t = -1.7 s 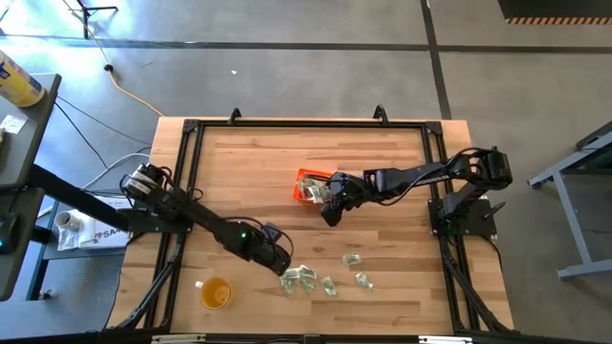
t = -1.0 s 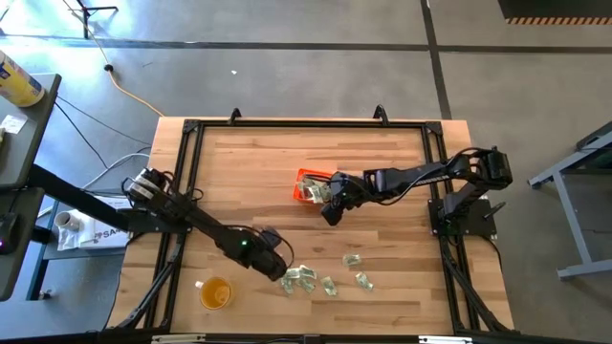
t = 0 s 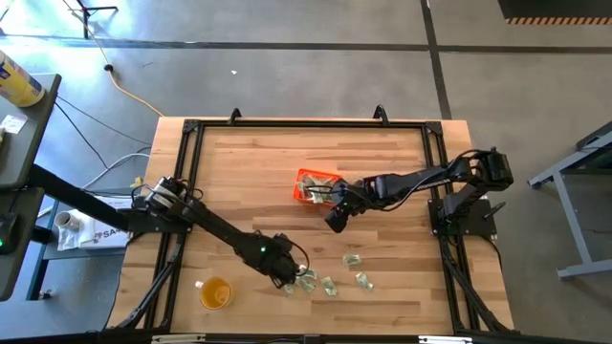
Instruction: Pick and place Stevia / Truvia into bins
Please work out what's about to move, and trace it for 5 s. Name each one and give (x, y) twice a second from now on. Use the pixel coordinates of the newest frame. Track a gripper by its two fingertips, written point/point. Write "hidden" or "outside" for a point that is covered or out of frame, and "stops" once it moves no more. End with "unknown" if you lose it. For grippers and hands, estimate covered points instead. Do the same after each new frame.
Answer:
green sweetener packet: hidden hidden (277, 237) (277, 237) hidden hidden hidden hidden hidden hidden (321, 186)
robot's left gripper: (269, 252)/(278, 264) (270, 251)/(271, 252) (283, 233)/(283, 233) (287, 219)/(289, 224) (266, 229)/(272, 241) (271, 231)/(277, 242) (276, 234)/(278, 237) (294, 212)/(295, 214) (319, 190)/(319, 194) (313, 182)/(317, 195) (295, 199)/(298, 214)
robot's right gripper: (330, 216)/(338, 207) (330, 216)/(338, 206) (344, 193)/(355, 184) (363, 194)/(374, 186) (358, 195)/(369, 186) (355, 197)/(367, 189) (355, 196)/(367, 189) (368, 202)/(380, 193) (380, 214)/(391, 204) (380, 216)/(390, 206) (362, 254)/(366, 240)

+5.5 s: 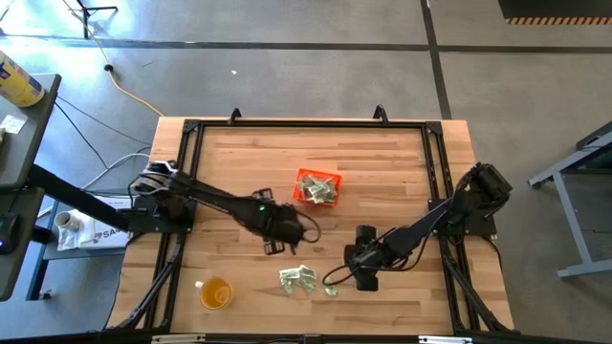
robot's left gripper: (272, 211)/(276, 226) (248, 214)/(256, 227) (238, 212)/(247, 224) (233, 212)/(242, 222) (250, 236)/(256, 246) (250, 234)/(256, 244) stops
robot's right gripper: (354, 269)/(354, 254) (351, 266)/(351, 252) (347, 249)/(347, 248) (320, 200)/(320, 200) (314, 184)/(321, 177) (316, 184)/(321, 179) (318, 194)/(318, 194) (314, 191)/(315, 191) (310, 183)/(311, 183) (319, 198)/(319, 198) (305, 194)/(306, 193)

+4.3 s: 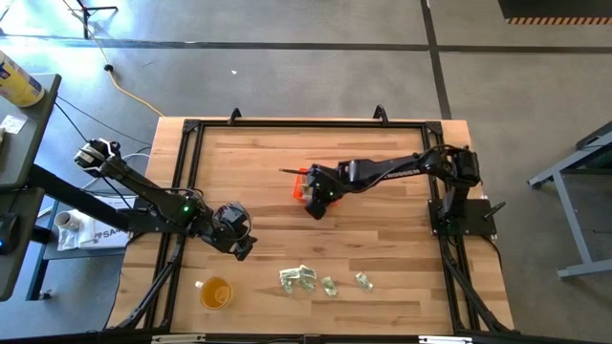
green sweetener packet: (363, 281) (363, 281) (363, 281) hidden hidden hidden hidden hidden hidden (323, 185) (323, 185)
robot's left gripper: (251, 231)/(257, 241) (251, 231)/(258, 241) (256, 234)/(262, 244) (267, 234)/(269, 247) (267, 236)/(269, 249) (267, 234)/(270, 247) (268, 233)/(271, 245) (267, 233)/(271, 245) (267, 231)/(272, 243) (272, 244)/(277, 256) (286, 252)/(289, 270)
robot's right gripper: (317, 198)/(317, 198) (310, 192)/(310, 191) (317, 215)/(318, 212) (349, 278)/(355, 266) (361, 289)/(367, 274) (364, 278)/(368, 269) (336, 233)/(336, 233) (317, 190)/(318, 189) (313, 188)/(317, 185) (331, 239)/(336, 233) (351, 272)/(361, 263)

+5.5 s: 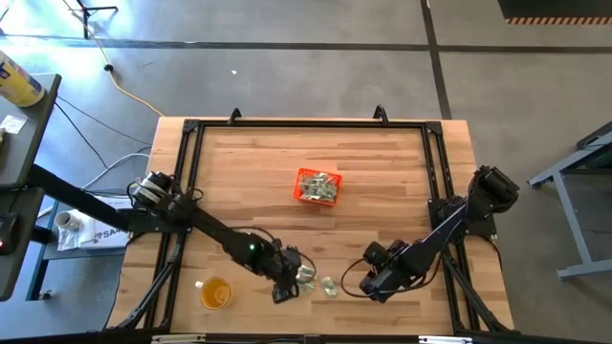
green sweetener packet: (328, 286) (328, 286) (328, 286) (328, 286) (328, 286) (328, 286) (328, 286) (328, 286) (328, 286) (327, 252) hidden
robot's left gripper: (289, 267)/(293, 283) (287, 266)/(292, 281) (292, 258)/(294, 265) (290, 253)/(291, 254) (307, 195)/(308, 197) (309, 181)/(312, 189) (290, 231)/(289, 245) (266, 253)/(268, 263) (259, 256)/(263, 266) stops
robot's right gripper: (371, 275)/(381, 264) (370, 276)/(379, 265) (369, 276)/(378, 265) (369, 276)/(378, 265) (364, 279)/(373, 269) (364, 285)/(373, 274) (347, 287)/(353, 274) (332, 292)/(335, 277) (332, 293)/(330, 277) (328, 259)/(333, 248) (330, 251)/(333, 242)

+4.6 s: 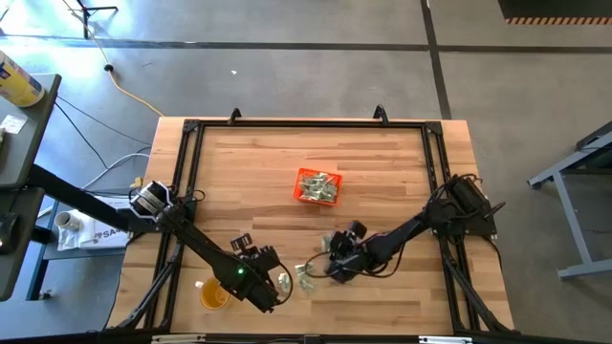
green sweetener packet: (327, 244) hidden hidden hidden hidden hidden (331, 221) hidden hidden hidden (315, 249)
robot's left gripper: (258, 256)/(263, 266) (256, 254)/(260, 264) (254, 250)/(258, 259) (254, 249)/(259, 259) (261, 249)/(266, 258) (270, 249)/(273, 258) (263, 257)/(265, 265) stops
robot's right gripper: (330, 248)/(335, 240) (333, 255)/(335, 244) (325, 241)/(336, 226) (328, 232)/(334, 223) (326, 219)/(326, 218) (316, 185)/(318, 183) (326, 226)/(330, 219) (328, 237)/(331, 223) (327, 224)/(334, 211) (326, 232)/(331, 225) (311, 238)/(311, 238)

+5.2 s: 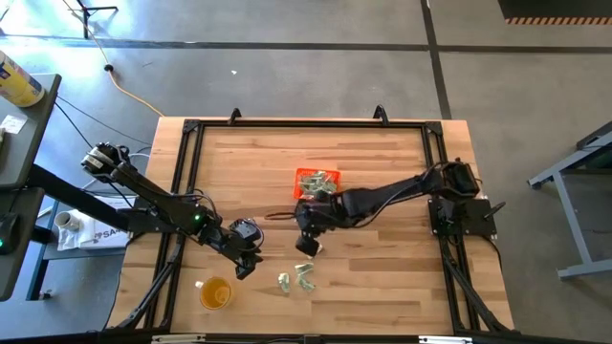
green sweetener packet: (315, 249) hidden (312, 253) (312, 253) hidden hidden (318, 181) stops
robot's left gripper: (260, 253)/(263, 261) (260, 253)/(263, 261) (259, 252)/(262, 261) (258, 252)/(260, 261) (257, 250)/(260, 259) (259, 247)/(262, 255) (256, 253)/(261, 261) (270, 268)/(282, 278) (274, 275)/(286, 287) (279, 264)/(280, 265) (280, 215)/(280, 215)
robot's right gripper: (302, 228)/(302, 228) (311, 262)/(308, 249) (314, 255)/(311, 238) (324, 246)/(323, 244) (314, 182)/(314, 181) (315, 188)/(318, 183) (316, 200)/(322, 188) (335, 226)/(348, 211) (345, 243)/(359, 227) (349, 246)/(362, 231) (353, 252)/(367, 237)

